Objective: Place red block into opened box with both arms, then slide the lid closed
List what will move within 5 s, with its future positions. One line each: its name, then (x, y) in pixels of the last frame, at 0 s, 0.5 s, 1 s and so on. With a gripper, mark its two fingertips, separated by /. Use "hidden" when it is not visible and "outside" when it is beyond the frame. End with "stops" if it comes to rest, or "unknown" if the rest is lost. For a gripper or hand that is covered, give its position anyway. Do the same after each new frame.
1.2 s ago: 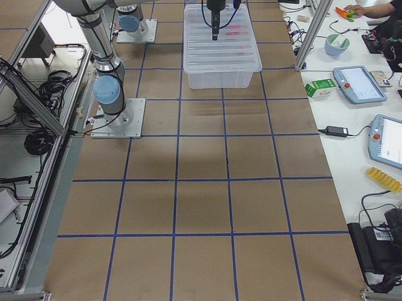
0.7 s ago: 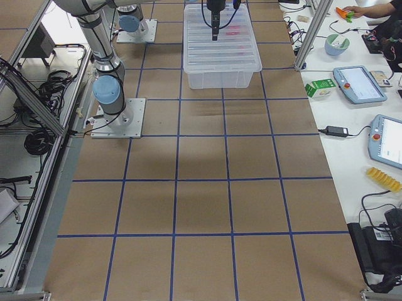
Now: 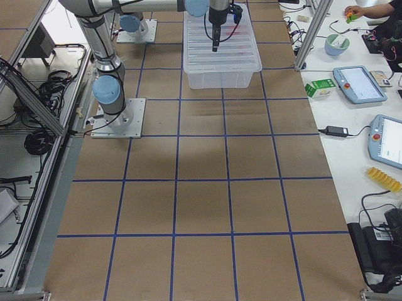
clear plastic lid: (221, 37) (222, 41) (222, 45) (223, 49) (223, 52) (222, 55) stops
robot's left gripper: outside outside outside outside (220, 3)/(218, 8) (219, 8)/(217, 12) outside/(219, 0) outside outside/(213, 1) (208, 14)/(208, 17) (204, 21)/(204, 24)
robot's right gripper: (215, 44)/(216, 55) (217, 65)/(218, 76) (219, 73)/(221, 84) (222, 84)/(222, 96) (221, 91)/(222, 103) (221, 93)/(222, 105) (228, 67)/(230, 80) (220, 33)/(221, 45) stops

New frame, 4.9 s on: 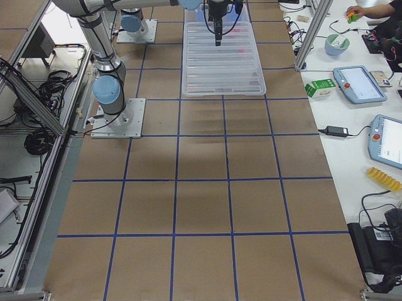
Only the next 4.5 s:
clear plastic lid: (222, 57) (222, 57) (222, 57) (222, 57) (222, 57) (222, 57) (222, 56) (223, 48) (221, 37) (221, 36)
robot's left gripper: (205, 20)/(205, 23) (205, 26)/(205, 29) (210, 19)/(211, 26) outside/(214, 2) outside stops
robot's right gripper: (217, 33)/(218, 45) (217, 33)/(218, 45) (217, 33)/(218, 45) (220, 41)/(220, 53) (217, 67)/(217, 80) (210, 95)/(209, 110) (211, 97)/(210, 111) (214, 88)/(215, 102) (213, 75)/(216, 88) (213, 70)/(217, 82)

